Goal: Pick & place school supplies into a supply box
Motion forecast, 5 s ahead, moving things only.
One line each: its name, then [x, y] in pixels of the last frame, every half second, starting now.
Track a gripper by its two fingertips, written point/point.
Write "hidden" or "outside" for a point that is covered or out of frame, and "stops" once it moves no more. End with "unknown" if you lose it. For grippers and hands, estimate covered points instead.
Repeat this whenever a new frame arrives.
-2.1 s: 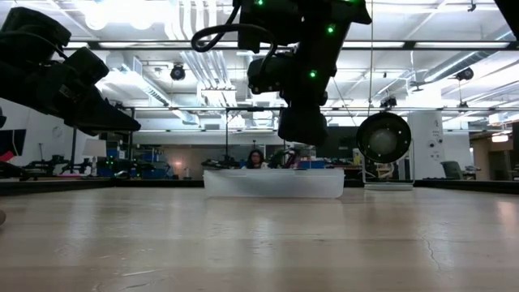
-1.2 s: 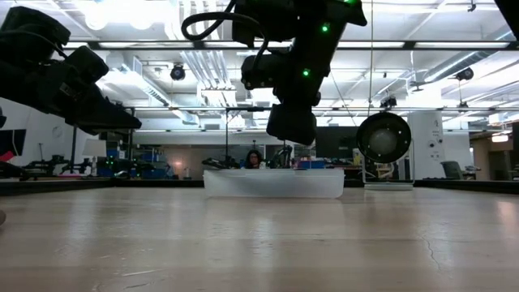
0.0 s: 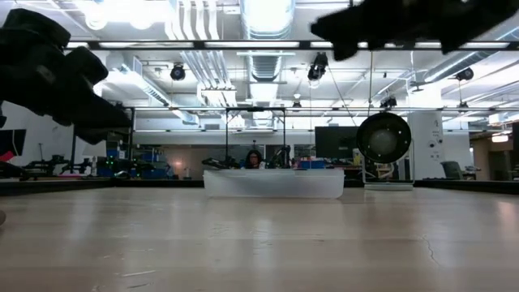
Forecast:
robot's left gripper: [130, 127]/[127, 124] [94, 24]/[82, 18] [128, 4]/outside outside outside outside [120, 13]/[101, 5] [125, 52]/[108, 46] [135, 73]/[119, 68] [138, 96]/[121, 92] [76, 162]/[50, 161]
robot's right gripper: [310, 23]/[305, 27] [365, 24]/[361, 28] [369, 27]/[364, 31] [373, 17]/[369, 22] [389, 26]/[385, 30] [386, 54]/[381, 56] [386, 60]/[381, 62] stops

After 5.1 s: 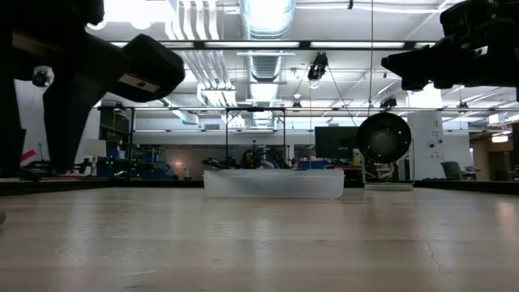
robot's left gripper: [72, 155]/[44, 155] outside outside outside [12, 158]/outside [31, 165]/outside [34, 173]/outside [48, 175]/outside [55, 207]/[6, 217] [60, 208]/[13, 219] [47, 213]/outside

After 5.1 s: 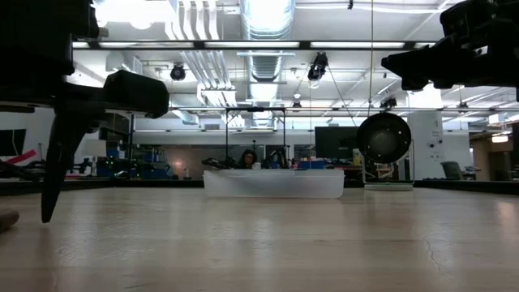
red-orange utility knife: [4, 220] [5, 220] [3, 220] [3, 220] [6, 221] [26, 221] [46, 221] [130, 181] [222, 158] [263, 140] [272, 123]
robot's left gripper: [46, 213]/outside [42, 208]/outside [42, 219]/outside [42, 224]/outside [20, 229]/[6, 232] [16, 231]/[13, 231] [52, 211]/[51, 211] [107, 178]/[106, 178] [183, 154]/[183, 154] [219, 136]/[219, 136] [232, 122]/[232, 122]

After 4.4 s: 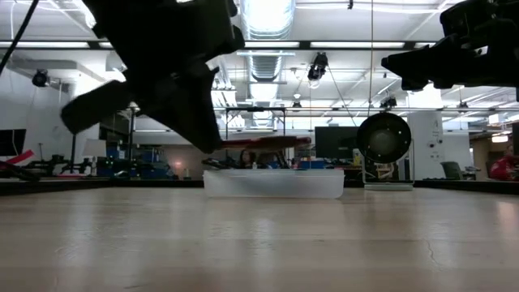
red-orange utility knife: [261, 144] [270, 127] [274, 115] [274, 114] [277, 119] [284, 128] [288, 136] [277, 172] [277, 174] [283, 159] [277, 170]
robot's left gripper: [214, 139]/[214, 139] [230, 127]/[230, 127] [234, 102]/[234, 103] [235, 110]/[235, 110] [236, 115]/[236, 115] [254, 125]/[254, 126] [257, 127]/[257, 128] [257, 125]/[257, 129] [258, 125]/[257, 129] [267, 128]/[266, 132] [270, 129]/[270, 133]

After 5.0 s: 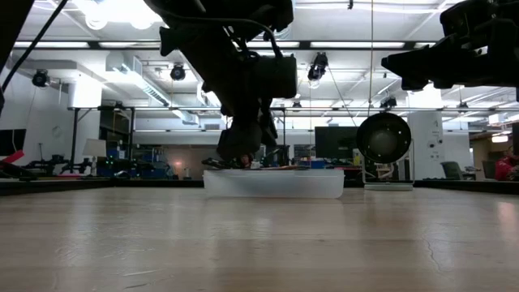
robot's left gripper: [270, 129]/[270, 133] [275, 122]/[275, 126] [274, 130]/[274, 134] [291, 123]/[290, 126] [272, 111]/[271, 113] [216, 80]/[215, 81] [182, 57]/[181, 56] [173, 47]/[171, 46] [158, 41]/[156, 40] [139, 31]/[137, 30] [131, 35]/[129, 33]

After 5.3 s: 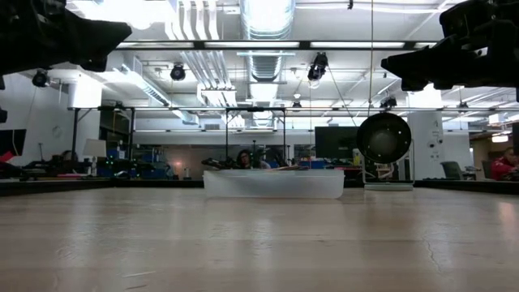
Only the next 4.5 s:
robot's left gripper: [129, 34]/[127, 33] [132, 56]/[130, 56] [132, 77]/[130, 77] [132, 83]/[130, 83] [134, 93]/[132, 94] [135, 106]/[133, 106] [135, 104]/[133, 104] [135, 102]/[132, 102] [135, 92]/[133, 92] [132, 81]/[129, 80]
robot's right gripper: [385, 60]/[381, 62] [385, 60]/[381, 62] [385, 60]/[381, 62] [385, 60]/[381, 62] [385, 60]/[381, 62] [385, 60]/[381, 62] [392, 38]/[388, 41] outside [411, 14]/[407, 18] [416, 65]/[411, 67]

